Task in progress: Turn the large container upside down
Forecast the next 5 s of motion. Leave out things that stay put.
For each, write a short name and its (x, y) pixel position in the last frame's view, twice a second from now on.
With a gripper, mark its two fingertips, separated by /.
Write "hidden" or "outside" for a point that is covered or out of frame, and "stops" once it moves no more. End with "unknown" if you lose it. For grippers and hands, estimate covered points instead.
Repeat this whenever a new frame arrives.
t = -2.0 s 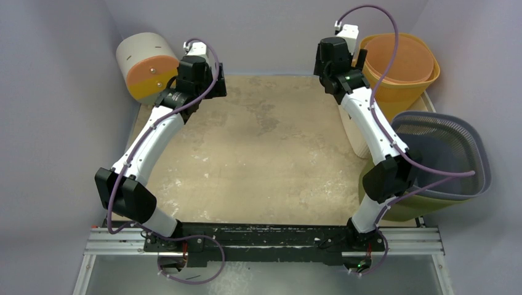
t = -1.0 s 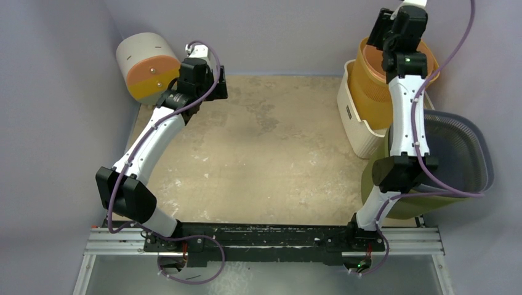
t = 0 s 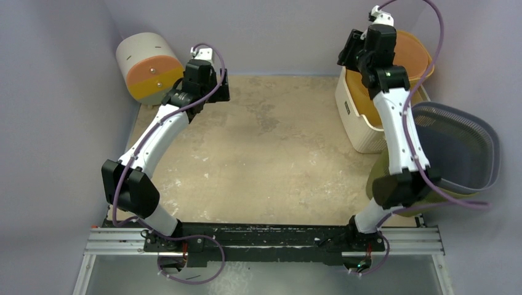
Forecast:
gray slotted bin: (435, 155) (435, 157) (435, 157) (435, 157) (439, 169) (424, 158) (417, 157) (406, 142) (424, 119) (444, 85) (408, 37)
olive green slotted bin: (425, 165) (424, 166) (423, 166) (423, 166) (426, 177) (401, 162) (403, 168) (374, 154) (370, 152) (362, 152) (360, 152)
robot's left gripper: (203, 93)/(226, 92) (206, 101)/(228, 101) (205, 105)/(227, 104) (206, 108)/(228, 108) (204, 105)/(227, 105) (204, 106)/(227, 105) (204, 102)/(227, 100) (206, 99)/(228, 97) (208, 100)/(230, 99) (209, 100)/(231, 99) (203, 94)/(226, 92)
robot's right gripper: (343, 54)/(355, 58) (373, 78)/(388, 85) (392, 104)/(407, 115) (400, 124)/(413, 134) (408, 130)/(408, 130) (423, 107)/(424, 107) (392, 110)/(392, 110) (399, 96)/(399, 96) (424, 82)/(425, 82) (480, 67)/(480, 67) (469, 5)/(469, 5)

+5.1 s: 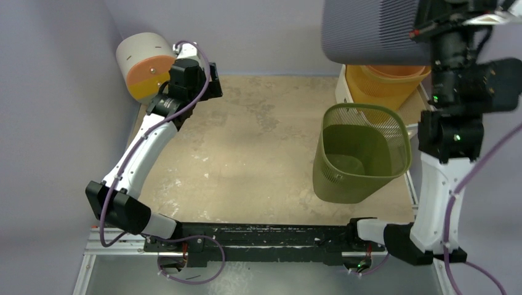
gray slotted bin: (393, 23) (299, 51) (274, 91) (272, 92) (266, 96) (268, 94) (268, 94) (268, 94) (263, 94) (251, 93) (248, 93)
robot's left gripper: (194, 88)/(218, 85) (176, 83)/(202, 77) (167, 85)/(194, 78) (167, 87)/(194, 80) (180, 73)/(209, 68) (257, 54)/(282, 60) (290, 75)/(312, 84) (294, 80)/(314, 88) (290, 83)/(305, 90) (262, 95)/(278, 105) (263, 82)/(281, 93)
robot's right gripper: outside (303, 11)/(303, 11) (264, 55)/(264, 55) (245, 71)/(255, 65) (258, 53)/(285, 43) (323, 48)/(353, 50) (358, 59)/(388, 66) (362, 64)/(392, 71) (362, 69)/(391, 76) stops

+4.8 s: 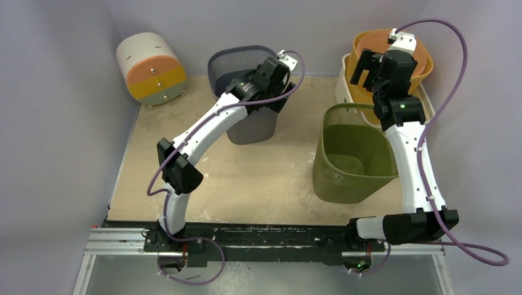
gray slotted bin: (248, 93) (249, 92) (243, 93) (252, 96) (278, 95) (264, 89) (279, 78) (272, 75) (261, 77) (258, 90) (257, 101)
robot's left gripper: (258, 90)/(276, 102) (270, 80)/(286, 90) (281, 90)/(284, 91) (280, 89)/(281, 89) (275, 60)/(276, 60) (238, 61)/(238, 61) (238, 66)/(237, 65) (234, 78)/(233, 77) (220, 94)/(220, 93) (218, 116)/(217, 112) (219, 127)/(219, 122)
robot's right gripper: (361, 71)/(390, 78) (361, 71)/(390, 78) (362, 72)/(391, 79) (364, 73)/(393, 80) (366, 77)/(394, 85) (370, 77)/(398, 85) (377, 71)/(407, 79) (377, 73)/(406, 80) (370, 77)/(399, 84) (367, 78)/(396, 85) (364, 78)/(393, 84)

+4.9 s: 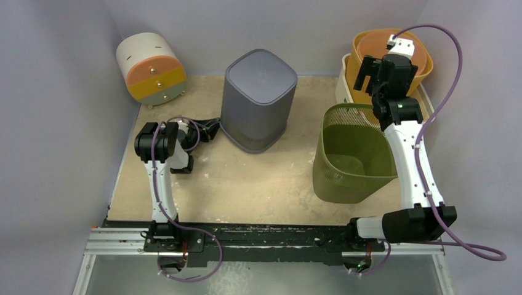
gray slotted bin: (258, 100) (250, 103) (250, 103) (247, 103) (238, 101) (221, 102) (210, 103) (210, 103) (201, 100) (177, 97) (159, 98)
robot's left gripper: (220, 124)/(219, 120) (214, 128)/(216, 120) (190, 120)/(199, 111) (159, 55)/(172, 46) (142, 34)/(158, 24) (142, 30)/(159, 21) (194, 49)/(208, 44) (241, 65)/(255, 64) (253, 93)/(266, 92) (218, 106)/(231, 101) (184, 112)/(196, 105)
robot's right gripper: (365, 78)/(394, 84) (357, 71)/(386, 75) (301, 68)/(327, 62) (276, 89)/(295, 83) (245, 85)/(260, 81) (204, 77)/(213, 70) (238, 72)/(256, 68) (288, 49)/(317, 49) (321, 65)/(351, 70) (323, 73)/(352, 76) (313, 85)/(341, 84)

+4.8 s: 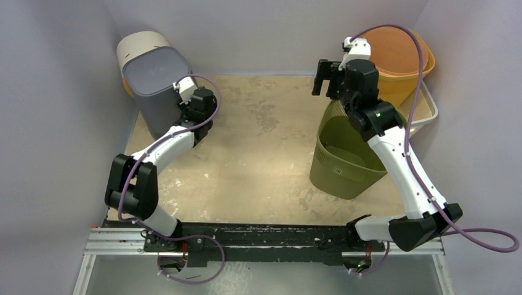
gray slotted bin: (163, 96) (153, 101) (145, 104) stops
olive green slotted bin: (358, 146) (358, 146) (358, 146) (358, 146) (358, 146) (333, 129) (287, 101) (253, 87) (234, 85) (237, 80) (258, 75)
robot's left gripper: (193, 109)/(206, 102) (171, 124)/(183, 116) (175, 121)/(190, 113) (193, 103)/(209, 95) (194, 99)/(211, 91) (190, 97)/(208, 89) (168, 74)/(186, 63) (147, 73)/(167, 59) (145, 67)/(165, 54) (155, 64)/(176, 51) (170, 62)/(190, 51)
robot's right gripper: (317, 79)/(345, 80) (310, 88)/(337, 87) (309, 96)/(336, 94) (309, 121)/(332, 117) (308, 138)/(324, 135) (320, 135)/(321, 135) (278, 97)/(278, 97) (262, 70)/(262, 71) (258, 69)/(258, 69) (270, 80)/(270, 80) (297, 94)/(293, 99)

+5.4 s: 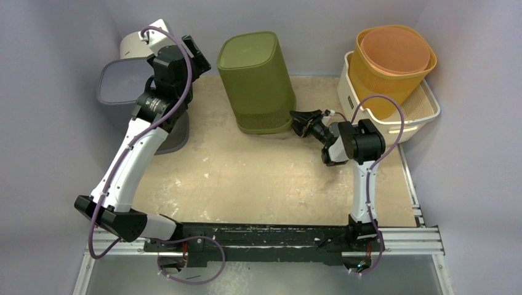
olive green slotted bin: (256, 82) (258, 85) (263, 90) (263, 90) (255, 87) (224, 79) (218, 79) stops
robot's left gripper: (179, 64)/(200, 53) (185, 72)/(205, 63) (186, 71)/(207, 62) (188, 71)/(209, 62) (192, 73)/(213, 65) (193, 71)/(214, 63) (195, 70)/(216, 63) (199, 71)/(220, 65) (202, 72)/(223, 65) (207, 76)/(227, 71) (209, 82)/(229, 77)
robot's right gripper: (291, 112)/(288, 119) (292, 117)/(290, 124) (292, 121)/(293, 129) (296, 117)/(302, 124) (280, 108)/(288, 112) (244, 110)/(251, 113) (235, 104)/(241, 107) (244, 100)/(251, 103) (303, 45)/(328, 42) (342, 37)/(367, 40) (360, 36)/(382, 42)

